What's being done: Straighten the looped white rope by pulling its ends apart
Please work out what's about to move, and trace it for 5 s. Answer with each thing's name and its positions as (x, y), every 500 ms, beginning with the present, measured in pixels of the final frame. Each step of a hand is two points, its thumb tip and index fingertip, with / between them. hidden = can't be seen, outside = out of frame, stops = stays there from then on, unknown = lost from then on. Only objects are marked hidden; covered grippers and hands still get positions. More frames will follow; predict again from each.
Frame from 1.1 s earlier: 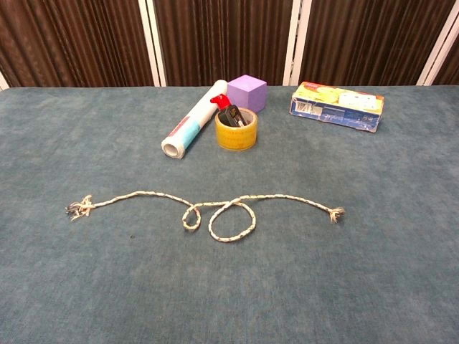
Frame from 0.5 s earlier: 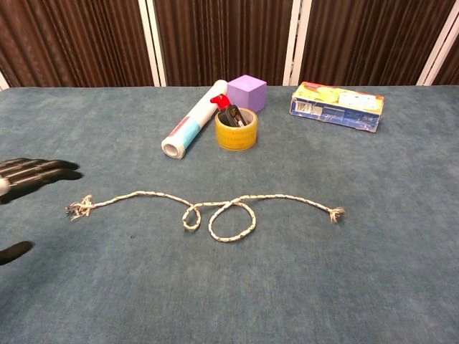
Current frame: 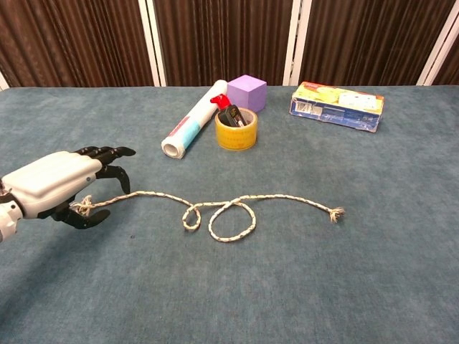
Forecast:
left robot hand: (108, 212)/(128, 192) (95, 209)/(107, 196) (86, 210)/(92, 203) (86, 210)/(89, 205) (84, 203)/(87, 198) (77, 194)/(80, 190) (71, 192)/(74, 188) (73, 192)/(76, 188) (72, 191)/(75, 187) (69, 188)/(71, 183) (52, 182)/(55, 177)
right robot hand: outside outside outside outside outside (401, 211)/(376, 181) (353, 219)/(343, 203) (336, 216)/(336, 207) (330, 214)/(327, 208) (331, 206)/(327, 201) (357, 189)/(353, 184)

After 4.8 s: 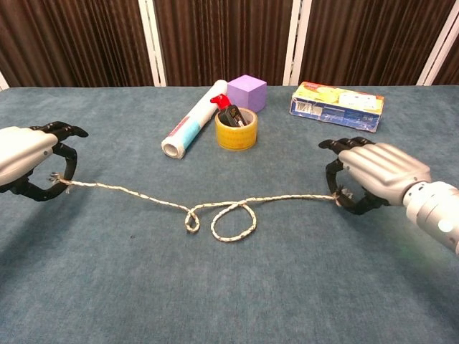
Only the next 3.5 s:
white rope: (204, 204) (208, 199) (222, 196) (242, 198) (256, 199) (260, 197) stops
left robot hand: (65, 184)/(67, 180) (32, 178)/(35, 173) (9, 182)/(13, 177) (11, 197)/(15, 192) (23, 205)/(36, 189) (22, 200)/(52, 159) outside outside
right robot hand: (339, 199)/(335, 194) (384, 173)/(381, 168) (436, 161)/(434, 155) outside outside outside outside outside

